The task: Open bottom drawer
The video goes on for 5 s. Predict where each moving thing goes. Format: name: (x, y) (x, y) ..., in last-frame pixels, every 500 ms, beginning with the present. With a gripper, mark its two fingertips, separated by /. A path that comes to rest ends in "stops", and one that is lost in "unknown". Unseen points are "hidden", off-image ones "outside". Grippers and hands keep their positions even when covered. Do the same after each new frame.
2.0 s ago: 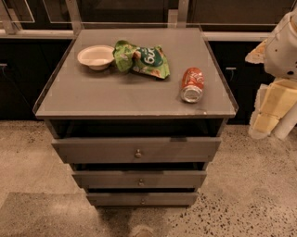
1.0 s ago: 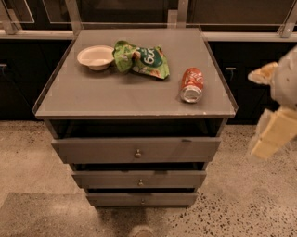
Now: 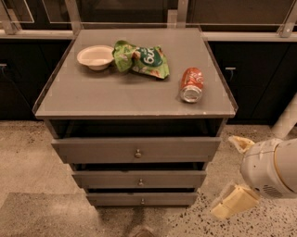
robot gripper with yellow fingers: (229, 138)/(212, 214) (223, 148)/(205, 220) (207, 167)/(186, 229) (194, 175)/(173, 231) (195, 178)/(172, 229) (195, 183)/(169, 226) (188, 187)/(162, 223) (187, 194)/(160, 228) (187, 200)/(155, 229) (187, 204)/(154, 229) (190, 204)/(158, 229)

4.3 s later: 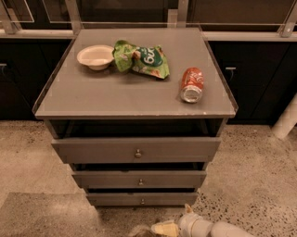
robot gripper with yellow fingers: (186, 205)/(152, 229) (189, 204)/(157, 229) (191, 204)/(161, 229) (195, 200)/(168, 226) (200, 191)/(175, 217) (194, 195)/(171, 220) (188, 195)/(165, 220) (186, 189)/(163, 213) (184, 187)/(161, 210) (182, 189)/(160, 209) (180, 190)/(158, 212)

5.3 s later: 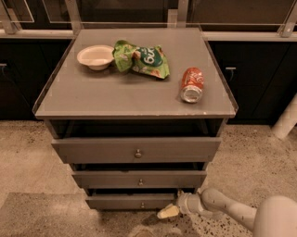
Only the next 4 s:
grey drawer with round knob: (142, 198) (141, 202) (141, 205) (141, 209) (141, 211) (141, 213) (141, 215) stops
robot gripper with yellow fingers: (179, 191)/(158, 216) (179, 196)/(160, 220) (180, 201)/(162, 225) (181, 206)/(164, 229) (183, 210)/(166, 232) (185, 214)/(169, 235) (187, 218)/(171, 235) (192, 219)/(175, 235) (206, 216)/(183, 232)

